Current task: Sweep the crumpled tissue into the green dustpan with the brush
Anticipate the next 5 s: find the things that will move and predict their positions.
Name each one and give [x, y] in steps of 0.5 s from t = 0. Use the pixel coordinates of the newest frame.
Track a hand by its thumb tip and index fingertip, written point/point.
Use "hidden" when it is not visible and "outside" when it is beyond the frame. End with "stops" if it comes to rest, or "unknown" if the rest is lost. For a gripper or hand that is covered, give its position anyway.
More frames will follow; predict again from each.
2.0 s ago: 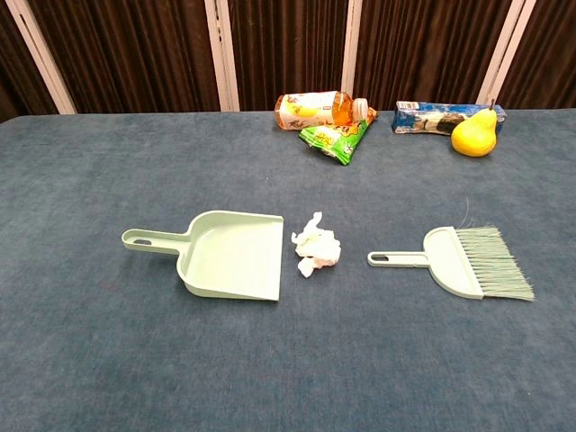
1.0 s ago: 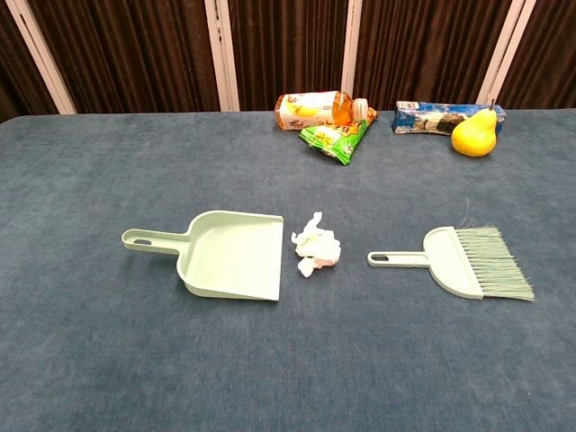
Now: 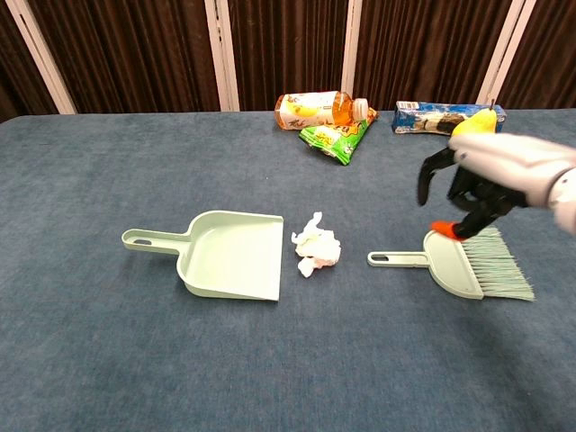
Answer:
green hand brush: [464, 263] [464, 263] [464, 263] [464, 263] [468, 264] [453, 253] [423, 218] [423, 197] [429, 190] [440, 190] [443, 186]
left robot hand: outside outside outside outside outside outside outside outside [76, 237]/[102, 208] [130, 244]/[151, 219] [140, 253]/[158, 229]
right robot hand: [433, 226]/[421, 203] [404, 262]/[395, 239] [399, 267]/[392, 245] [400, 269]/[394, 247] [400, 271]/[396, 254] [392, 244]/[390, 228] [391, 180]/[392, 164] [406, 151]/[410, 128] [416, 140]/[421, 113] [430, 140]/[436, 110] [436, 138]/[445, 105]

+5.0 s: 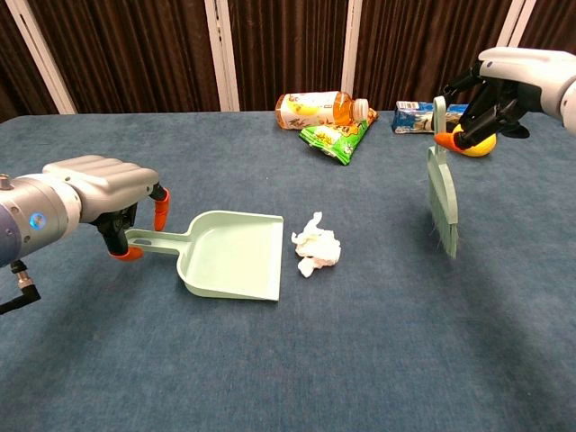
green dustpan: [223, 254] [230, 257] [228, 257] [254, 260] [286, 269] [291, 273] [284, 271] [284, 272] [291, 275] [295, 278] [293, 281]
crumpled white tissue: [317, 247] [317, 247] [317, 247] [327, 248] [341, 258] [294, 269] [278, 267] [279, 269] [278, 272] [280, 273] [278, 278]
green hand brush: [443, 186] [438, 193] [426, 196] [391, 210] [366, 208] [354, 175] [389, 203] [350, 228] [305, 227] [312, 179] [347, 162]
left robot hand: [140, 253]/[158, 229] [153, 255]/[166, 238] [150, 247]/[162, 230] [177, 248]/[187, 231] [207, 259]/[217, 241] [212, 262]/[223, 243] [205, 256]/[215, 239] [206, 259]/[215, 242] [212, 263]/[221, 246] [216, 266]/[226, 248] [201, 271]/[221, 230]
right robot hand: [436, 138]/[445, 105] [431, 144]/[439, 111] [419, 148]/[428, 114] [383, 159]/[389, 126] [353, 153]/[361, 120] [345, 115]/[356, 82] [380, 150]/[388, 116] [340, 169]/[349, 137] [298, 161]/[309, 133] [313, 108]/[328, 87] [352, 93]/[369, 70]

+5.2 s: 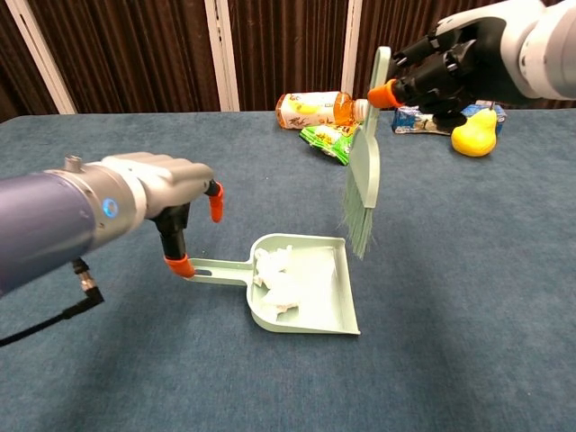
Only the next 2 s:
green hand brush: [364, 164] [463, 159] [547, 160] [521, 211] [504, 225]
left robot hand: [192, 274]/[217, 220] [156, 223]/[189, 149] [67, 174]/[102, 67] [38, 120]/[59, 0] outside
right robot hand: [369, 96]/[387, 72] [466, 104]/[483, 69] [547, 126]/[553, 81] [538, 197]/[514, 129] [574, 185]/[548, 117]

